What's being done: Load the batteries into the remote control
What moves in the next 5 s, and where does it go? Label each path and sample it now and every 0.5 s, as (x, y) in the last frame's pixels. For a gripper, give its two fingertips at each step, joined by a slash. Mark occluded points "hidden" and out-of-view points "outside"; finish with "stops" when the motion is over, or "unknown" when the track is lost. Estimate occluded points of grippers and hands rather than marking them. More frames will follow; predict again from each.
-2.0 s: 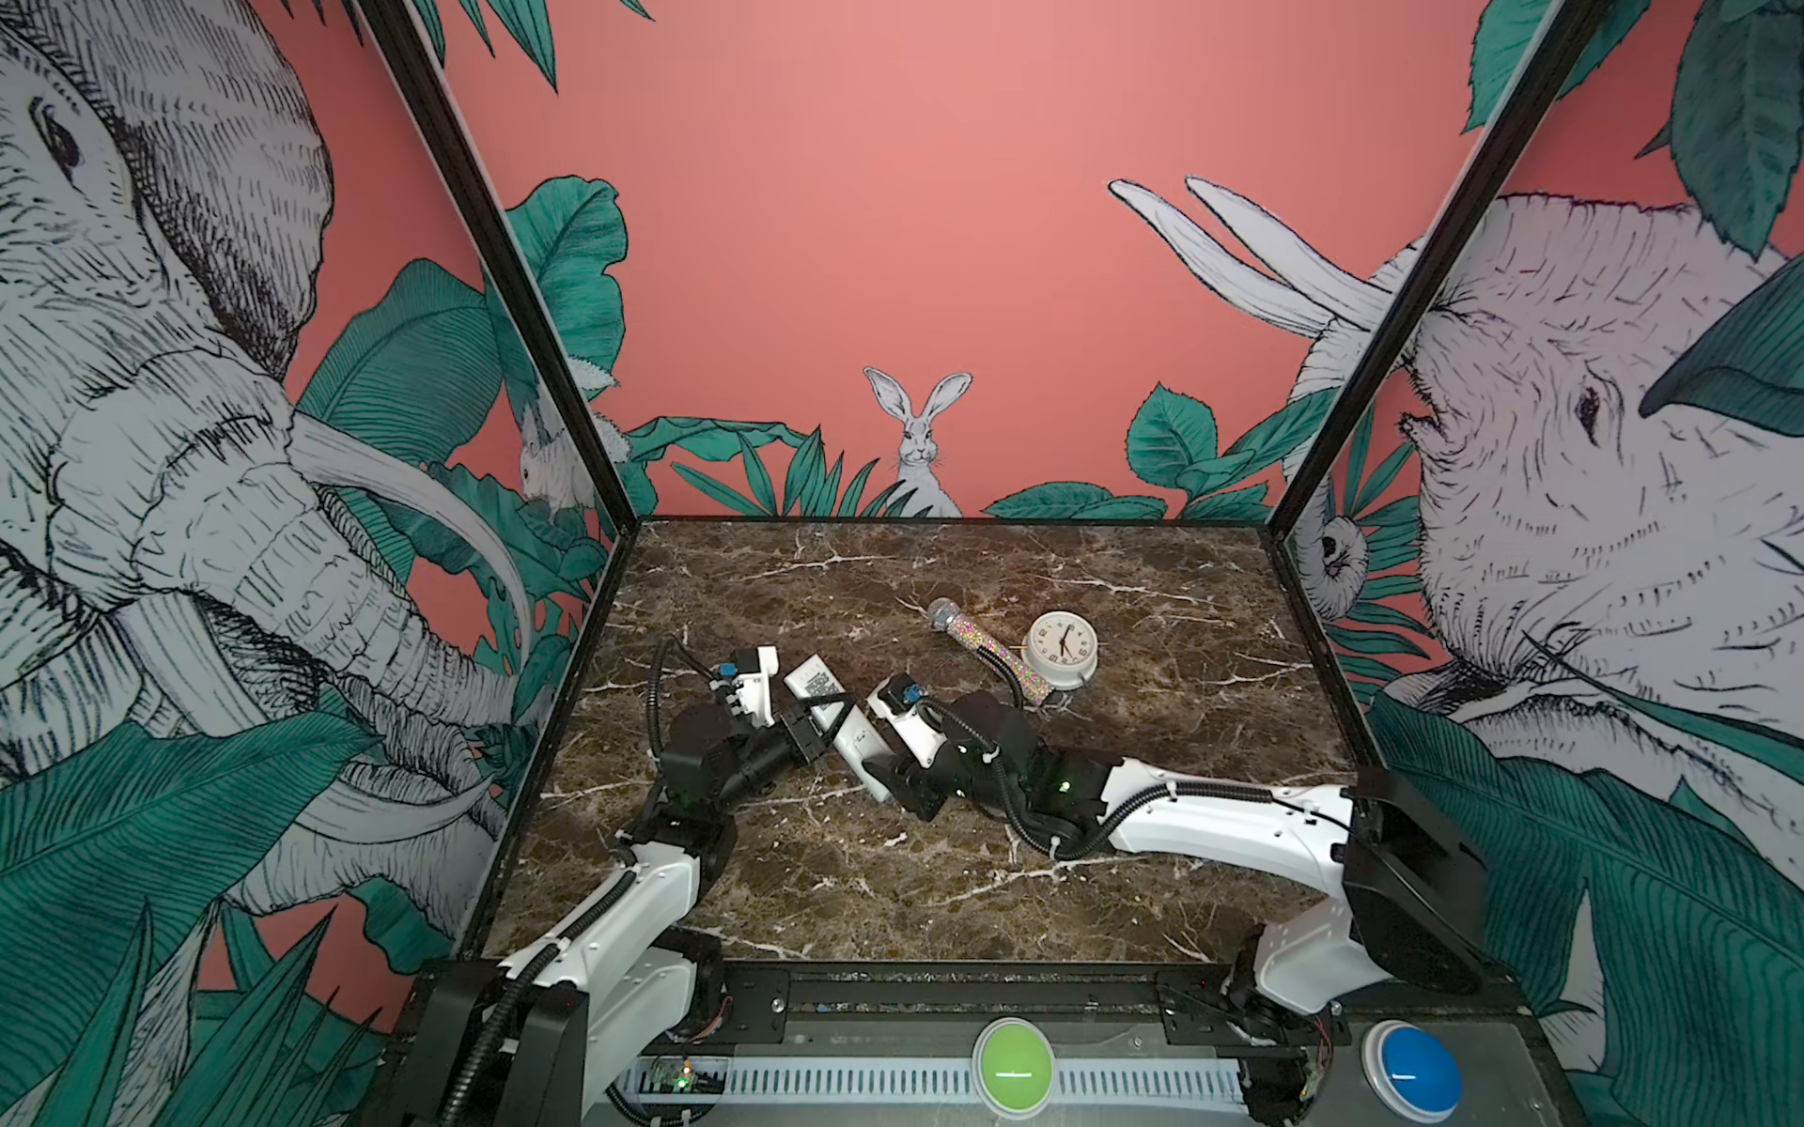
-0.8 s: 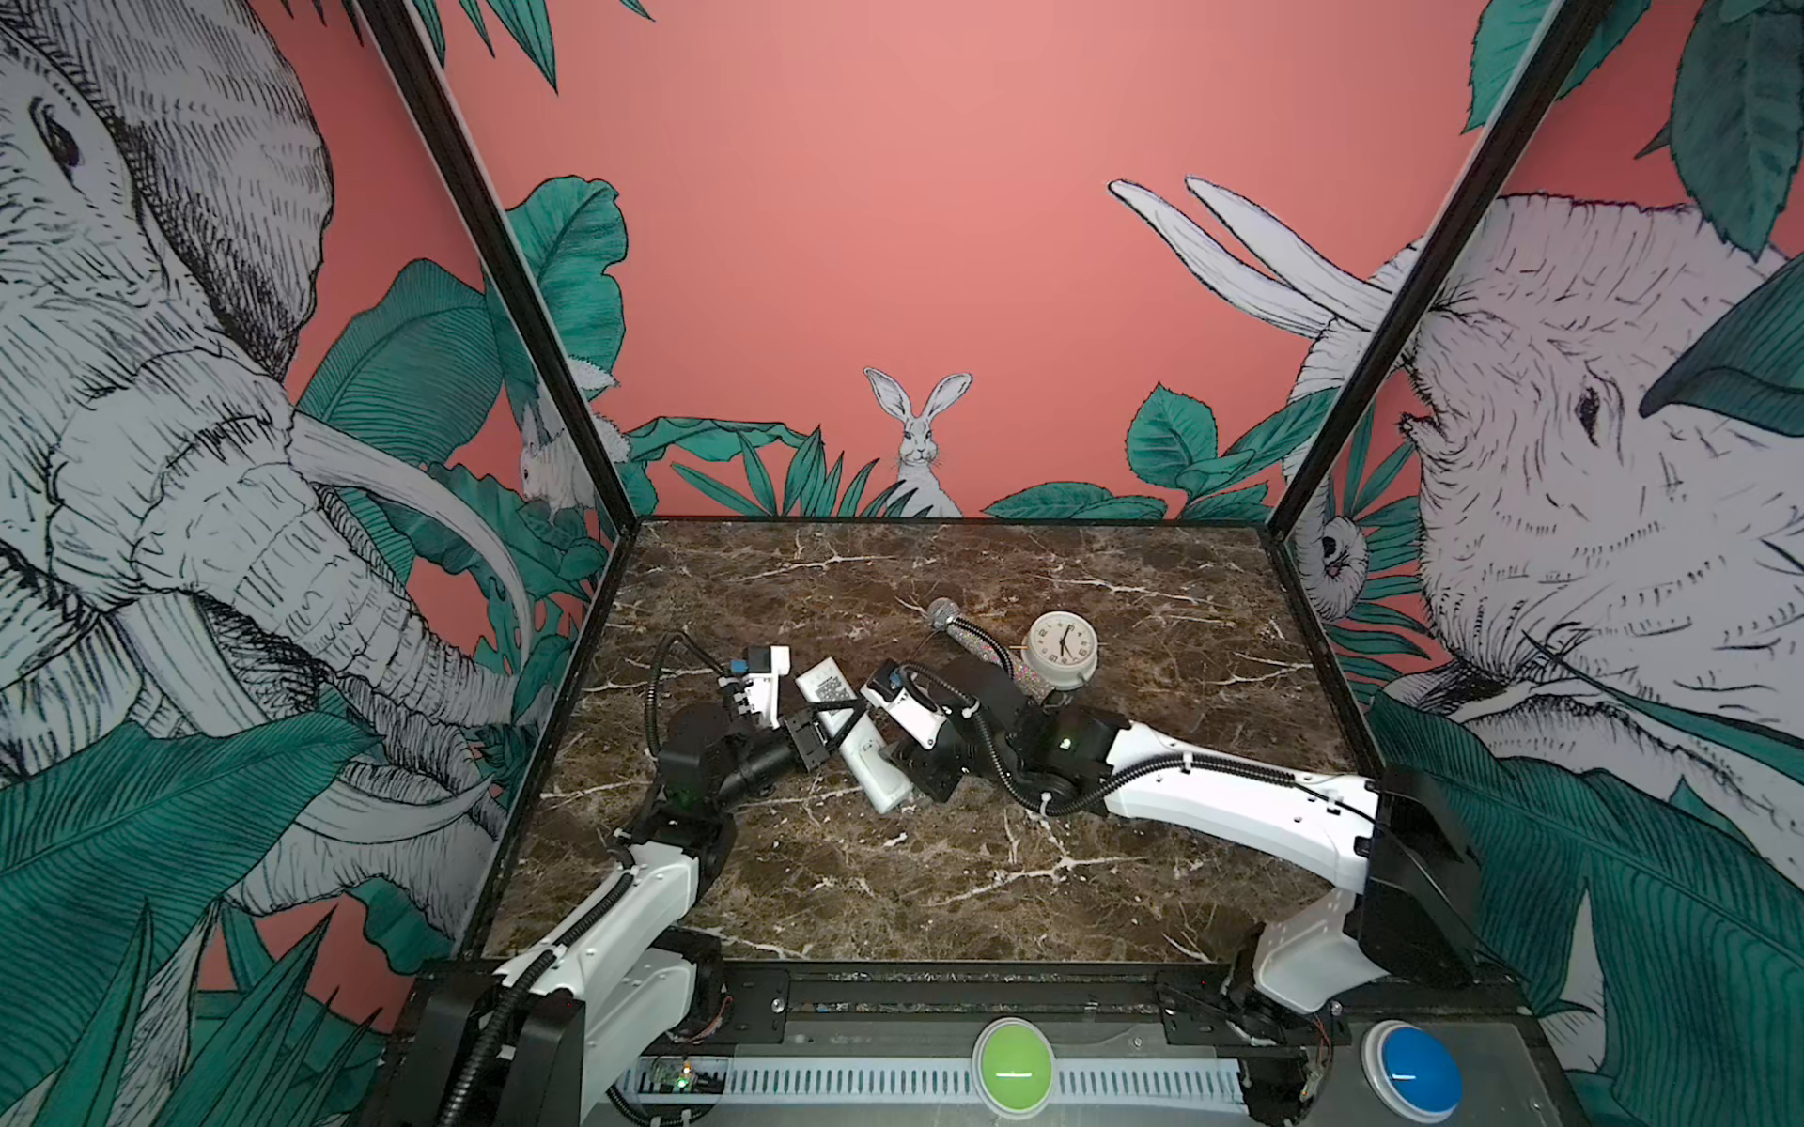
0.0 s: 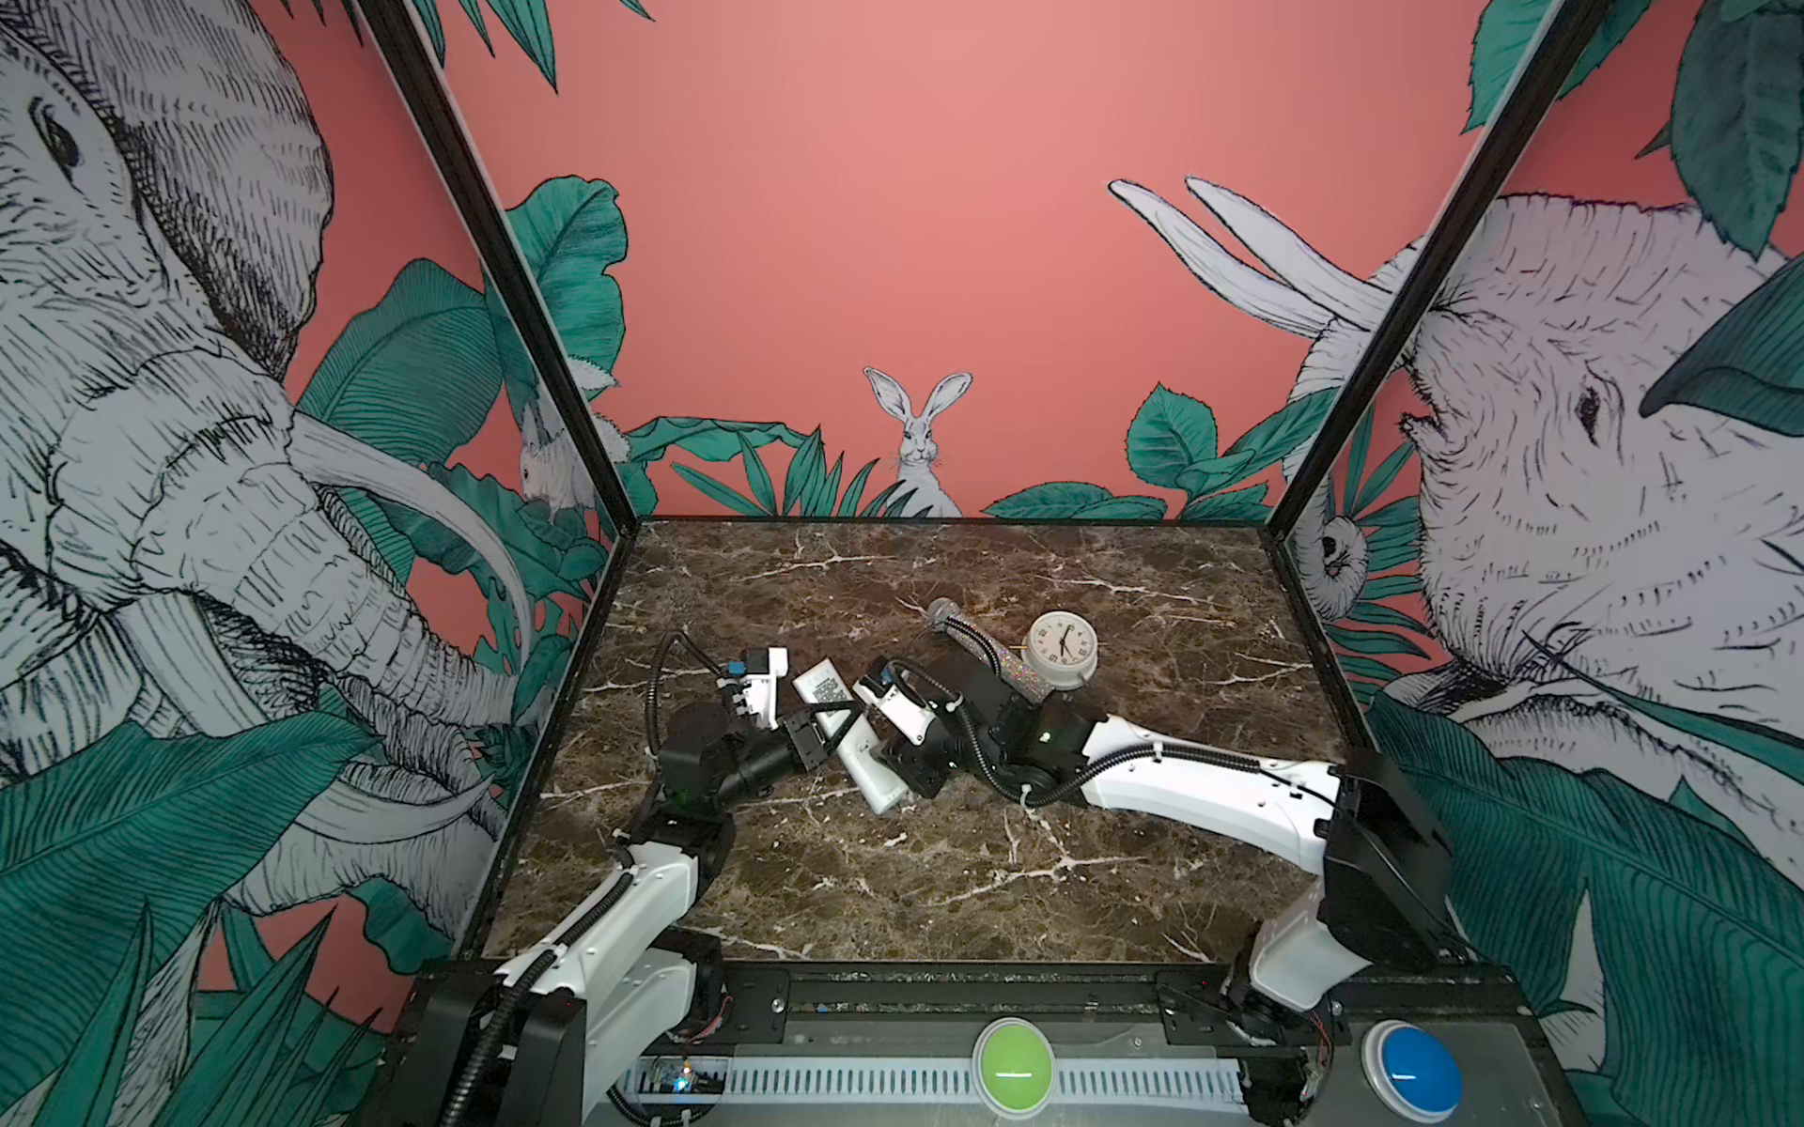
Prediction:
white remote control: (851, 735) (848, 738) (843, 730) (844, 728) (845, 726) (854, 717) (884, 685) (877, 672) (878, 671) (865, 671) (836, 706)
white battery cover: (877, 778) (874, 780) (868, 772) hidden hidden hidden (902, 724) hidden hidden hidden hidden
robot's left gripper: (857, 710)/(862, 708) (853, 711)/(858, 709) (849, 704)/(854, 702) (848, 699)/(854, 697) (847, 698)/(853, 695) (848, 701)/(858, 696) (854, 688)/(879, 690) (894, 676)/(907, 703) (899, 678)/(906, 694) (874, 664)/(894, 671) (828, 732)/(859, 728)
robot's right gripper: (871, 755)/(891, 730) (865, 762)/(892, 728) (848, 776)/(881, 732) (846, 782)/(872, 751) (849, 776)/(870, 752) (858, 774)/(878, 752) (881, 747)/(895, 729) (871, 738)/(866, 719) (876, 750)/(868, 731) (900, 747)/(914, 705) (995, 745)/(1048, 707)

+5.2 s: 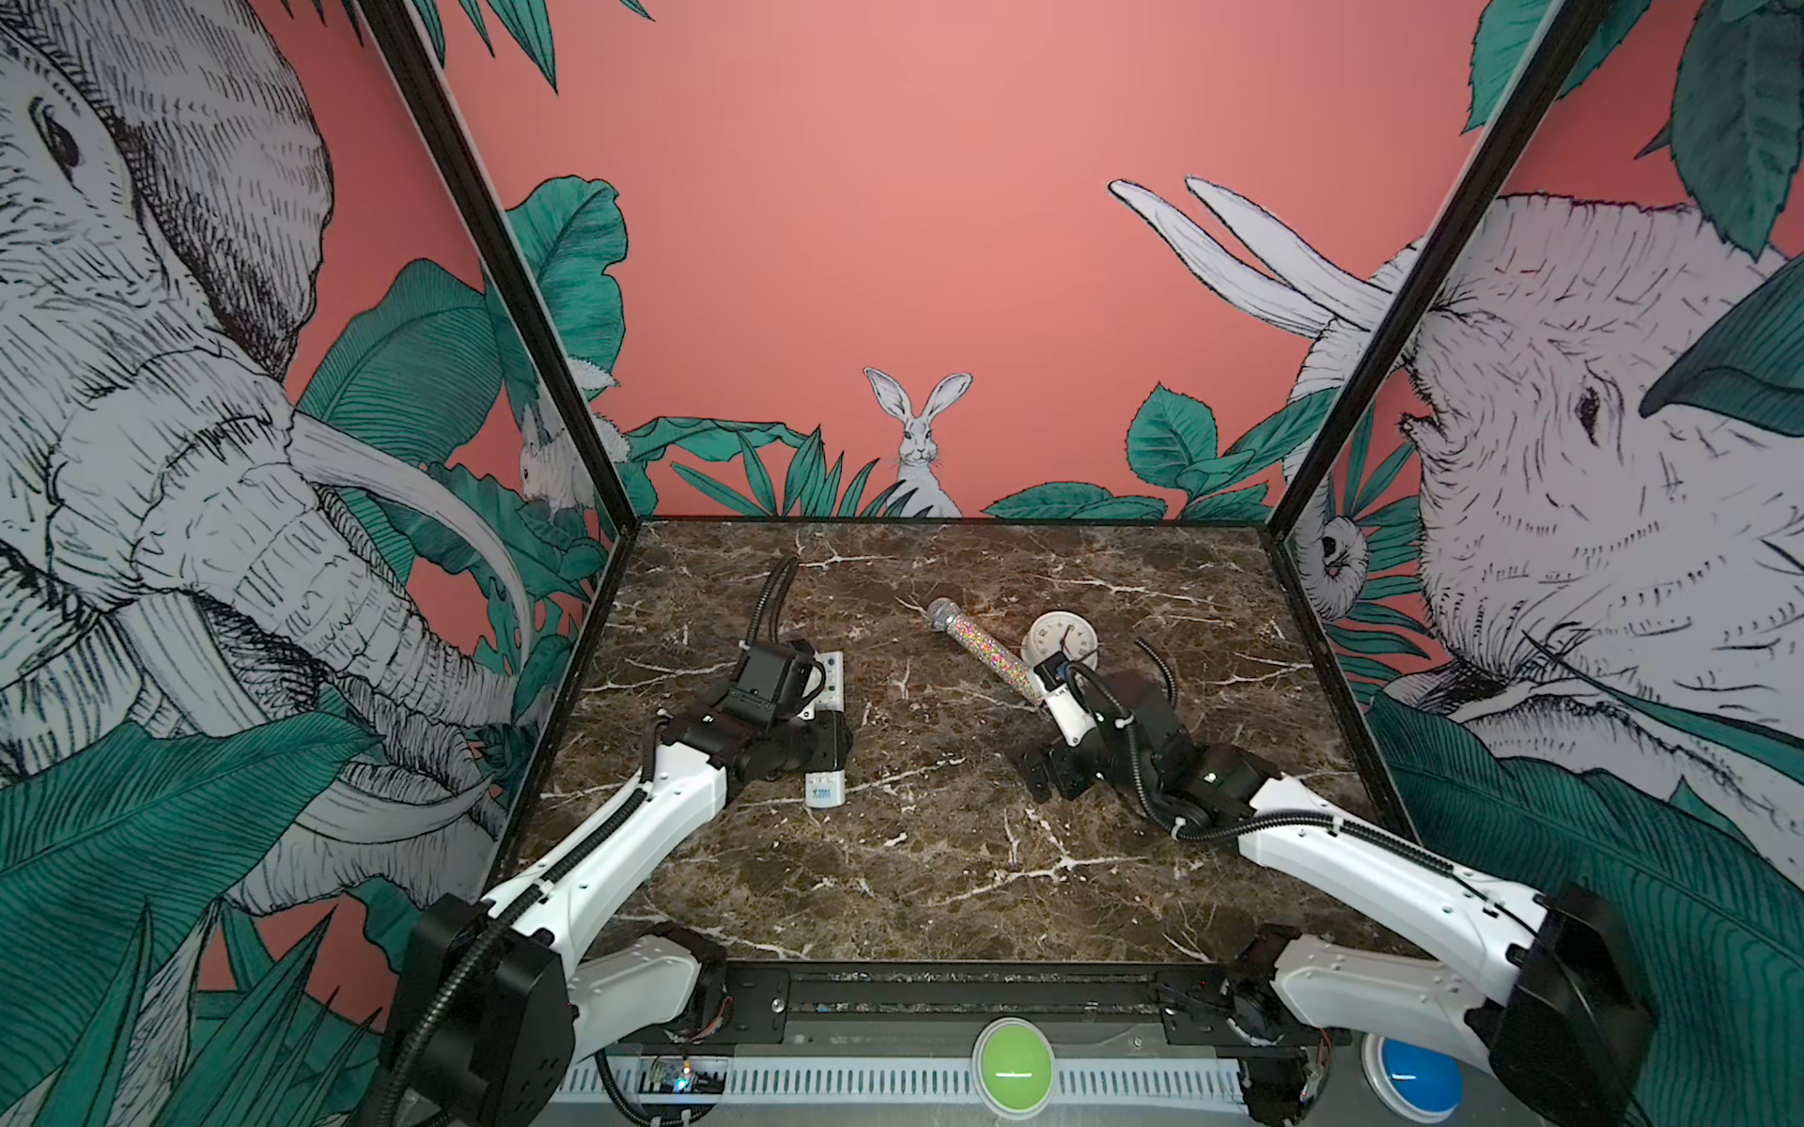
white remote control: (826, 730) (820, 741) (820, 751) stops
robot's left gripper: (819, 745)/(851, 742) (808, 752)/(843, 751) (808, 763)/(842, 762) (807, 770)/(841, 769) (806, 780)/(839, 780) (805, 782)/(839, 782) (808, 778)/(845, 776) (789, 772)/(856, 769) (687, 690)/(763, 680) (679, 691)/(748, 688) (677, 671)/(746, 667)
robot's right gripper: (1008, 750)/(1064, 712) (1021, 750)/(1078, 714) (1024, 749)/(1081, 714) (1026, 750)/(1084, 716) (1030, 745)/(1087, 712) (1038, 737)/(1098, 705) (1061, 729)/(1126, 700) (1115, 716)/(1189, 699) (1208, 719)/(1288, 734) (1192, 705)/(1264, 716) (1181, 662)/(1251, 673)

